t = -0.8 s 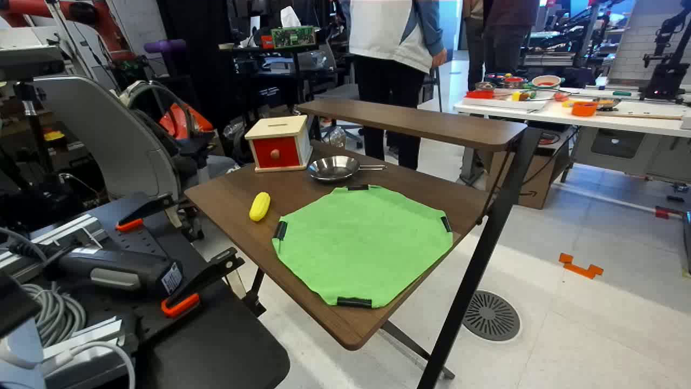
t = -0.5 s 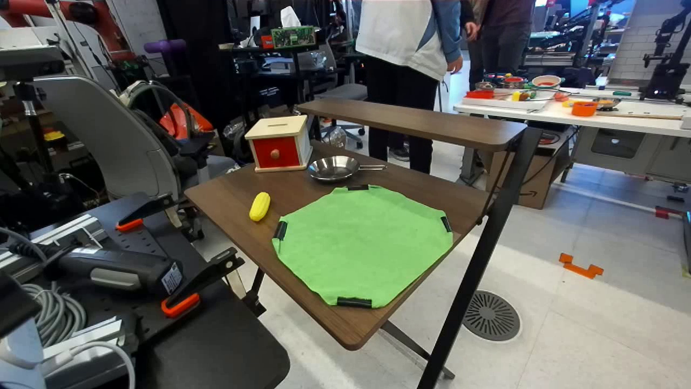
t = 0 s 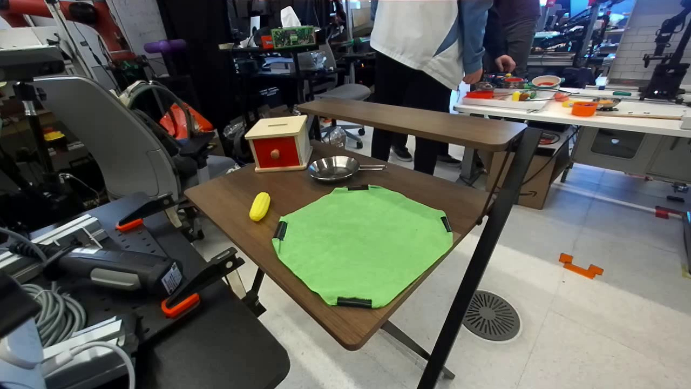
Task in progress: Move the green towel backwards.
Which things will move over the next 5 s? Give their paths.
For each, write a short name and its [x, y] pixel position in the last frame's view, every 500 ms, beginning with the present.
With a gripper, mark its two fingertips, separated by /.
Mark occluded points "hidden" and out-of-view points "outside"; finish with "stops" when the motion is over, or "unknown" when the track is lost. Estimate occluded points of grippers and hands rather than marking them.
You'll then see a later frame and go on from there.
green towel: [362, 243] [362, 243] [362, 243] [362, 243] [362, 243] [363, 244] [371, 243] [382, 239] [396, 229] [409, 219] [413, 218]
black robot gripper: outside outside [249, 44]/[302, 37] [266, 142]/[312, 156] [288, 204]/[325, 228] [306, 234]/[339, 261] [324, 237]/[355, 264] [342, 232]/[374, 258] [363, 222]/[395, 244] [382, 211]/[415, 231] [385, 204]/[420, 222]

